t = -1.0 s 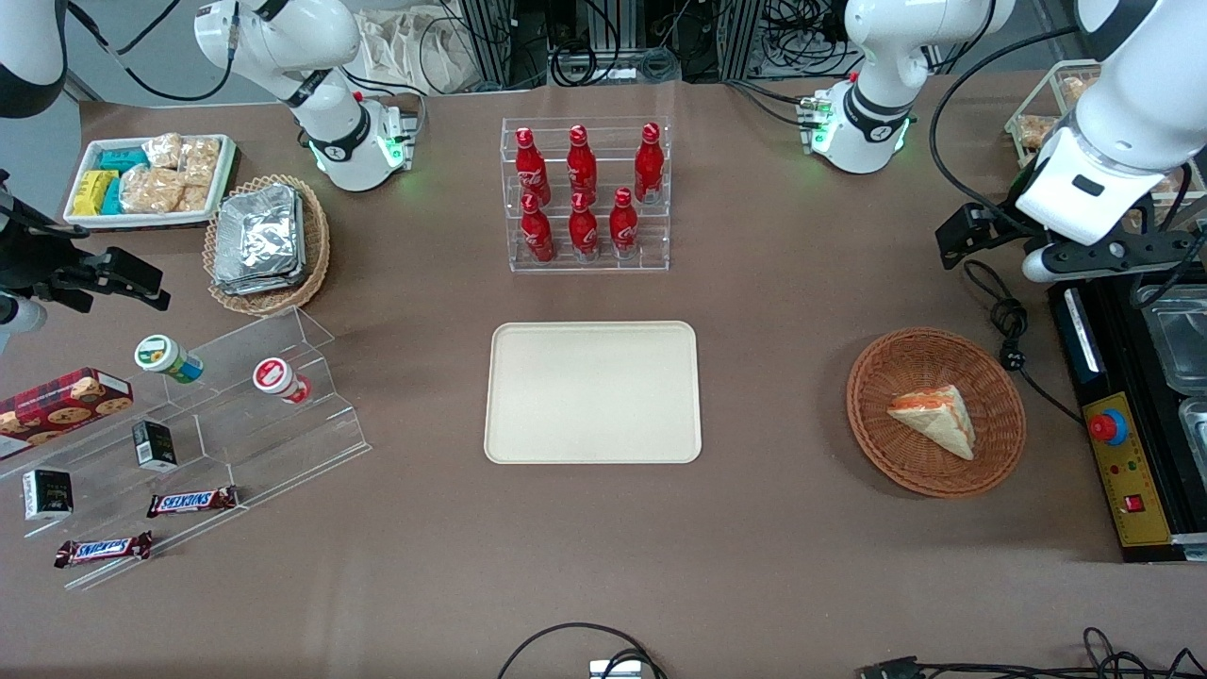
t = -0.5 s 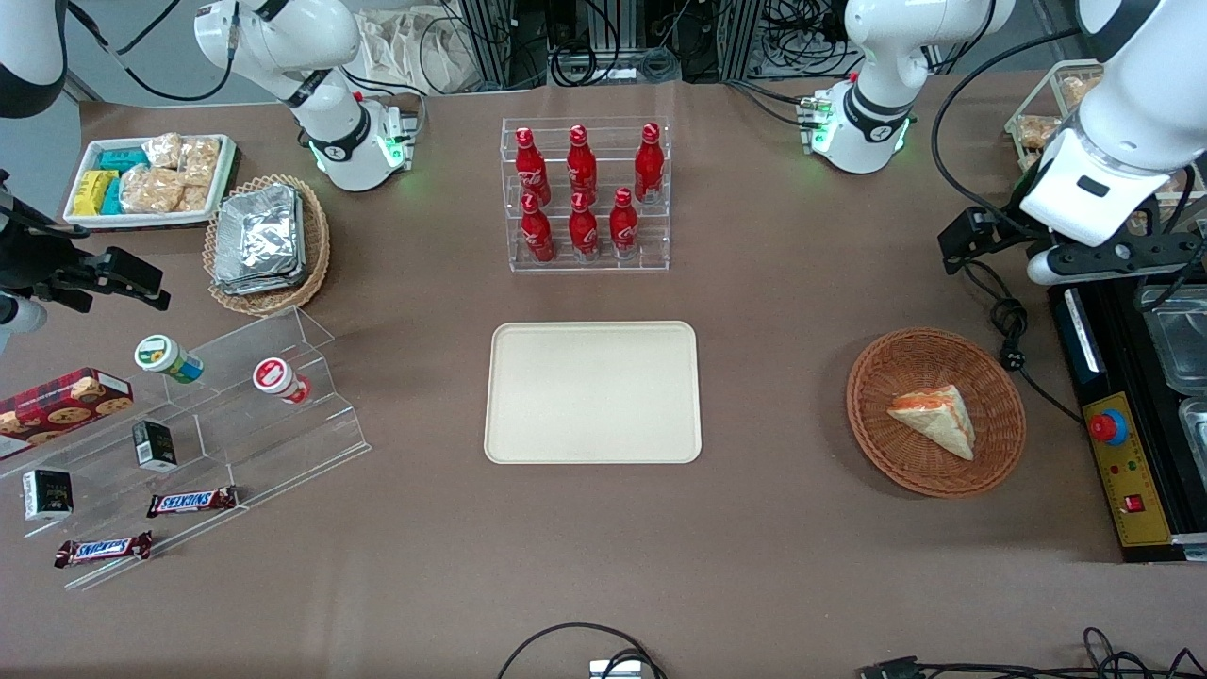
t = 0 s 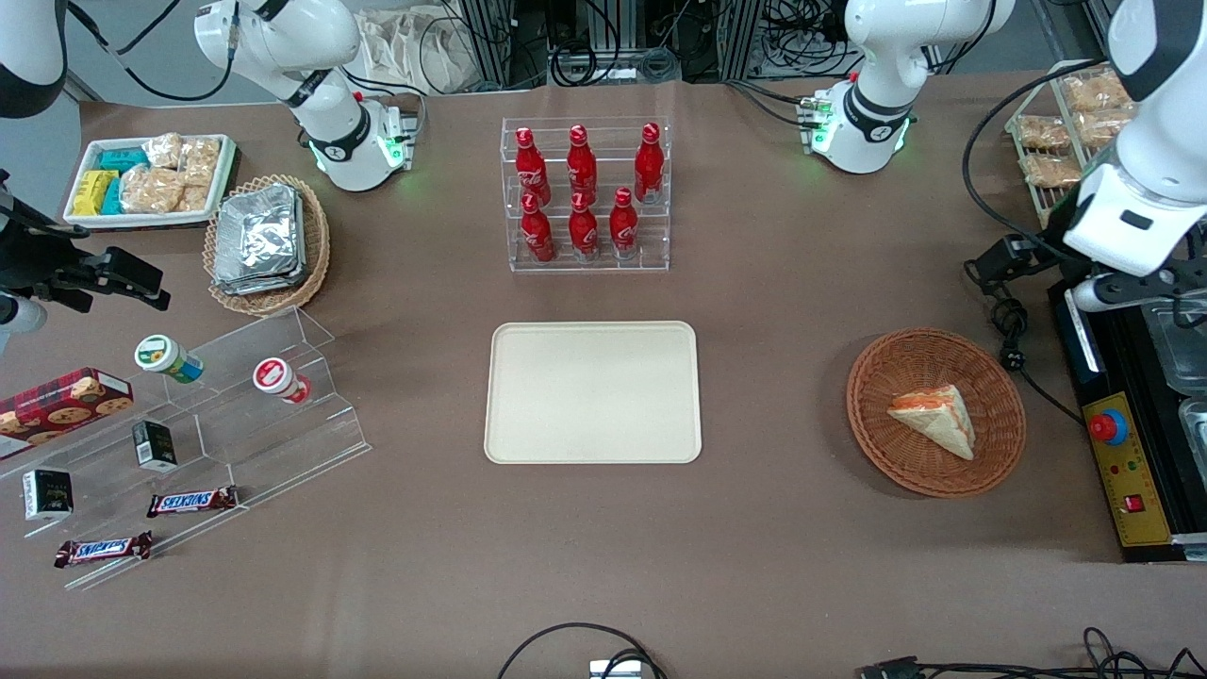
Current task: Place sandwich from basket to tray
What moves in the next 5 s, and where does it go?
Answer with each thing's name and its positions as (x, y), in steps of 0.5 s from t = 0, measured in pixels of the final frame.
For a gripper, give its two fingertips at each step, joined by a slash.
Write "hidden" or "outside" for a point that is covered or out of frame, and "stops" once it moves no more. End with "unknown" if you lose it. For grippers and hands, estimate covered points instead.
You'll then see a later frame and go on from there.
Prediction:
triangular sandwich: (935, 417) (935, 417) (935, 417) (935, 417) (935, 417) (935, 417) (935, 417) (935, 417) (956, 389) (865, 376) (737, 380)
gripper: (985, 288)/(1060, 274) (1013, 302)/(1073, 268) (1012, 377)/(1051, 331) (965, 430)/(991, 382) (950, 435)/(972, 389) (945, 435)/(965, 389) (936, 434)/(955, 390) (933, 419)/(945, 400) (959, 384)/(972, 372) (874, 361)/(886, 359) (735, 342)/(747, 344)

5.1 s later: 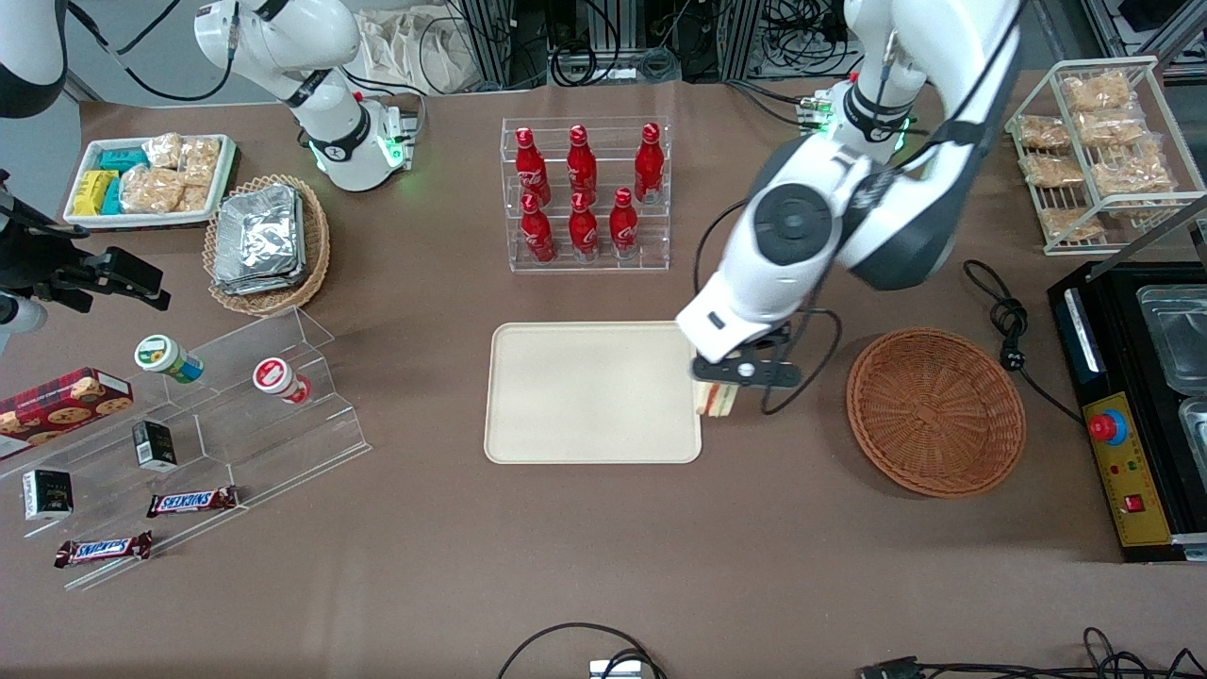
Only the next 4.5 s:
triangular sandwich: (717, 381) (677, 400) stops
gripper: (720, 347)/(732, 348) (680, 379)/(691, 380) (661, 372)/(671, 372) (664, 375)/(674, 376) (657, 382)/(682, 383) (638, 386)/(691, 387) (703, 389)/(765, 380) (874, 330)/(942, 316) (1011, 288)/(1081, 279) (1029, 274)/(1105, 264)

